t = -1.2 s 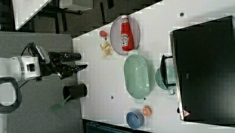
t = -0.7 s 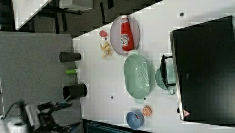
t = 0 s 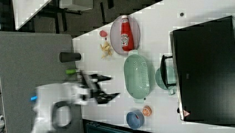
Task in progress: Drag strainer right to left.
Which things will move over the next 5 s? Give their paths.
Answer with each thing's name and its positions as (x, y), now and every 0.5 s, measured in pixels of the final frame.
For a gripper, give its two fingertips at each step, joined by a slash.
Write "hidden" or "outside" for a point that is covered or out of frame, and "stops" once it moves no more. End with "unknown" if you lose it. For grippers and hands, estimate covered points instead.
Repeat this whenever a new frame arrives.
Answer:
green oval strainer: (137, 76) (137, 76) (136, 76) (135, 77) (131, 77) (126, 78) (121, 78) (114, 79) (107, 80) (103, 80) (100, 80)
black two-finger gripper: (112, 78)/(120, 93) (124, 70)/(129, 85) (132, 69)/(136, 84) (135, 72)/(138, 86) (130, 73)/(132, 87) (124, 74)/(127, 88) (119, 75)/(121, 88) (111, 74)/(113, 88) (104, 74)/(106, 87) (102, 74)/(103, 87) (101, 75)/(101, 87)

